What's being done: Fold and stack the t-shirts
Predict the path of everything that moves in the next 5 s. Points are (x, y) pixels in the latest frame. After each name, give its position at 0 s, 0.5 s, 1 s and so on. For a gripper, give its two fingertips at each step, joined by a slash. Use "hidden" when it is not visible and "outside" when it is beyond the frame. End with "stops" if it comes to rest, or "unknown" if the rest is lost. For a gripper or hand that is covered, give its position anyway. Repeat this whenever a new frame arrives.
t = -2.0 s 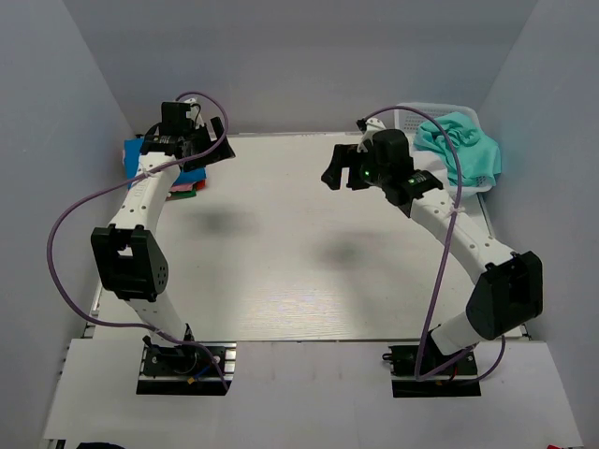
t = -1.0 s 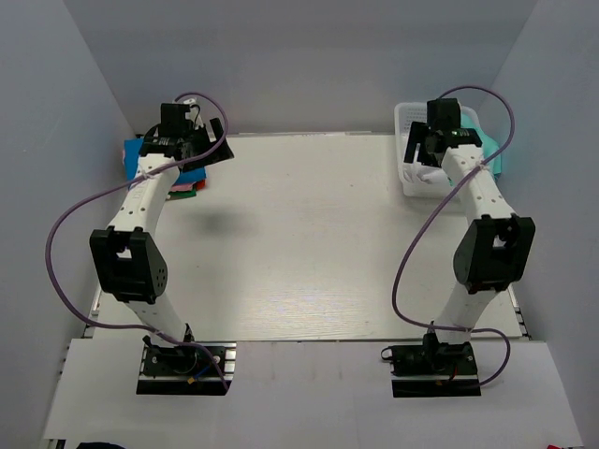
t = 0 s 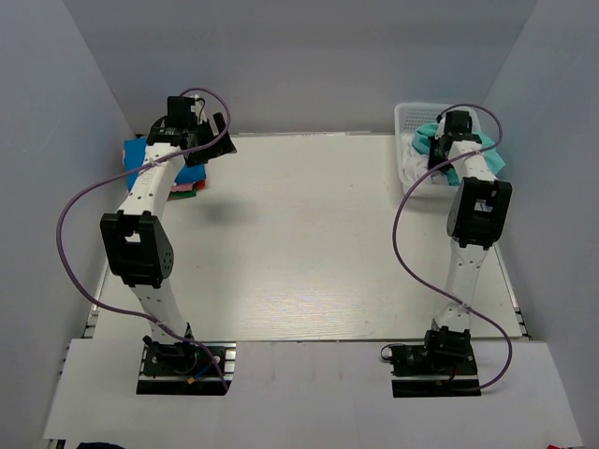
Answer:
white t-shirt: (426, 163) (433, 141) (444, 109) (440, 131) (429, 158) (425, 157) (426, 133) (346, 128) (303, 216) stops
teal t-shirt: (461, 150) (466, 116) (484, 63) (469, 95) (449, 145) (443, 150) (451, 157) (442, 152) stops
robot's left gripper: (209, 160)/(235, 150) (211, 158)/(237, 148) (214, 158)/(239, 149) (213, 160)/(239, 150) (213, 164)/(238, 154) (214, 169)/(240, 158) (215, 171)/(240, 161) (208, 159)/(234, 150) (198, 177)/(226, 166) (231, 203)/(256, 194) (233, 211)/(255, 202)
robot's right gripper: (433, 170)/(433, 170) (469, 97)/(469, 97) (508, 31)/(508, 31) (456, 78)/(485, 84) (428, 130)/(455, 139) (410, 159)/(410, 159) (436, 88)/(436, 88) (341, 56)/(341, 56) (353, 167)/(379, 169) (328, 231)/(352, 221) (299, 269)/(319, 250)

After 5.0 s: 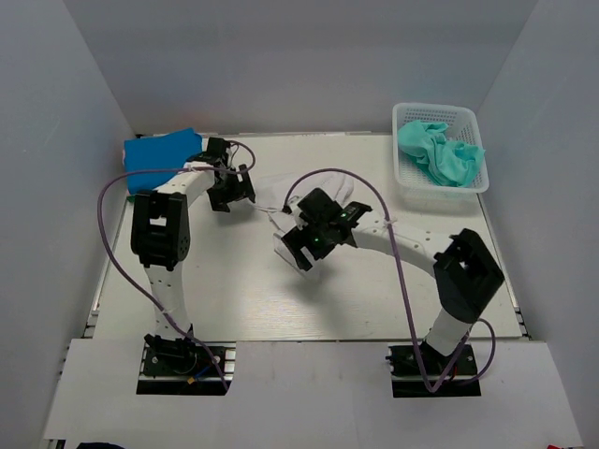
white t-shirt: (304, 214) (306, 211) (302, 200) (311, 184) (316, 145) (304, 170) (292, 200) (290, 202) (290, 202) (295, 199) (299, 196)
robot's left gripper: (231, 210)/(254, 202) (256, 201)/(256, 201) (241, 165)/(241, 165) (206, 122)/(206, 122) (207, 87)/(207, 87) (184, 61)/(184, 61) (185, 250)/(210, 232) (205, 215)/(231, 198) (227, 211)/(253, 200) (238, 212)/(262, 203) (215, 215)/(244, 208)
robot's right gripper: (300, 265)/(320, 247) (312, 271)/(314, 269) (345, 219)/(345, 219) (410, 177)/(410, 177) (407, 119)/(407, 119) (414, 71)/(414, 71) (373, 238)/(399, 233) (350, 204)/(375, 200) (327, 232)/(351, 227) (345, 215)/(371, 214) (332, 194)/(357, 190)

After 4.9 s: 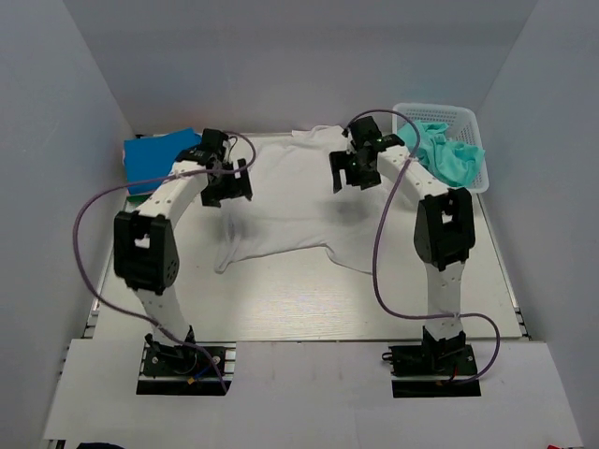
white t-shirt: (299, 196) (299, 196) (299, 196) (299, 196) (299, 196) (302, 195) (303, 193) (299, 163) (307, 132) (319, 160) (315, 225)
robot's left gripper: (222, 205)/(250, 199) (204, 280)/(227, 275) (216, 276)/(227, 273) (207, 271)/(221, 268) (215, 260)/(215, 260) (232, 229)/(232, 229) (238, 223)/(238, 223) (234, 127)/(234, 127) (173, 68)/(173, 68) (90, 99)/(90, 99) (166, 90)/(166, 90)
robot's right gripper: (335, 191)/(361, 188) (341, 219)/(368, 216) (352, 234)/(380, 231) (364, 261)/(393, 257) (358, 264)/(386, 260) (355, 272)/(379, 267) (369, 267)/(371, 267) (381, 150)/(381, 150) (455, 58)/(455, 58) (564, 54)/(564, 54) (492, 60)/(492, 60)

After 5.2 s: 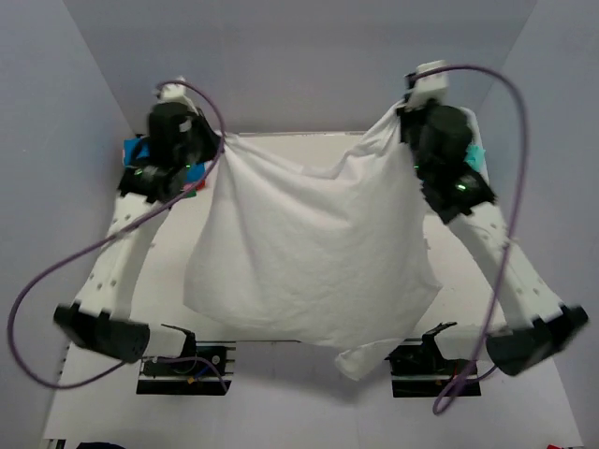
white t-shirt: (314, 249) (318, 263) (316, 259) (316, 271) (313, 278) (313, 278) (311, 277) (306, 275) (301, 274) stops
robot's left gripper: (219, 137)/(219, 137) (229, 197)/(229, 197) (227, 183)/(227, 183) (217, 204)/(217, 204) (191, 242)/(219, 230) (211, 209)/(235, 200) (225, 215)/(226, 215) (204, 211)/(204, 211) (182, 219)/(206, 206) (207, 194)/(230, 179) (217, 225)/(239, 209)
robot's right gripper: (412, 104)/(412, 104) (373, 176)/(373, 176) (372, 170)/(372, 170) (378, 236)/(378, 236) (366, 278)/(390, 277) (359, 241)/(386, 243) (362, 241)/(387, 242) (366, 244)/(389, 246) (364, 235)/(387, 236) (354, 212)/(382, 212) (356, 224)/(382, 226)

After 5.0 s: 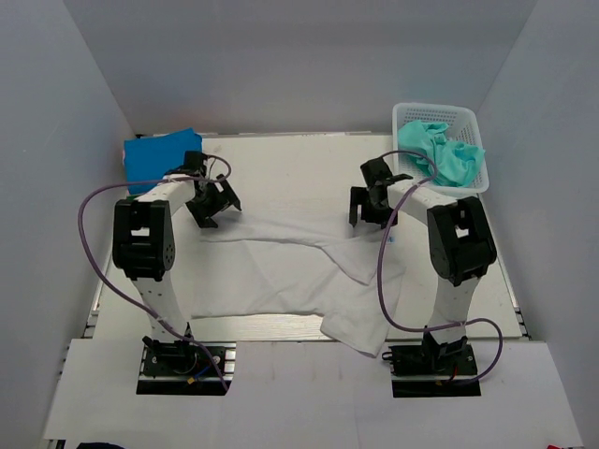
white t-shirt: (301, 274) (300, 235) (299, 235) (299, 235) (299, 235) (299, 235) (299, 235) (299, 236) (298, 233) (296, 221) (298, 214)
robot's left gripper: (217, 225)/(239, 210) (216, 196)/(238, 181) (198, 207)/(223, 191) (190, 287)/(214, 267) (195, 289)/(207, 279) (191, 277)/(203, 267) (196, 275)/(200, 273) (204, 280)/(204, 280) (195, 259)/(195, 259) (197, 229)/(197, 229) (205, 194)/(208, 192)
robot's right gripper: (355, 224)/(382, 226) (350, 193)/(375, 193) (344, 200)/(372, 195) (352, 270)/(379, 263) (350, 291)/(378, 284) (351, 302)/(378, 293) (354, 311)/(378, 302) (364, 304)/(365, 304) (358, 281)/(358, 281) (361, 224)/(361, 224) (358, 186)/(367, 186)

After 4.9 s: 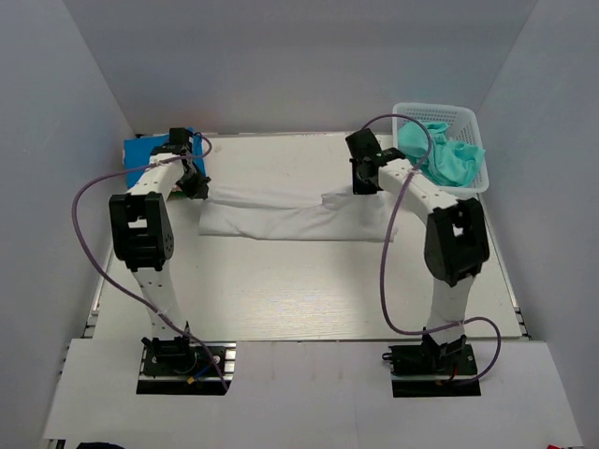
white t-shirt: (299, 214) (298, 212) (298, 213) (296, 219) (296, 228) (302, 231) stops
robot's left gripper: (205, 197)/(205, 197) (196, 200)/(218, 182) (222, 213)/(244, 198) (233, 276)/(257, 259) (304, 296)/(328, 283) (322, 298)/(351, 295) (261, 283)/(293, 276) (240, 311)/(271, 304) (256, 320)/(279, 315) (276, 315)/(276, 315) (286, 280)/(286, 280)
robot's right gripper: (365, 192)/(365, 192) (344, 182)/(371, 182) (339, 213)/(365, 215) (318, 184)/(342, 185) (296, 166)/(315, 168) (295, 165)/(313, 167) (327, 160)/(352, 160) (328, 286)/(353, 280) (325, 312)/(343, 307) (324, 315)/(326, 314) (318, 275)/(318, 275)

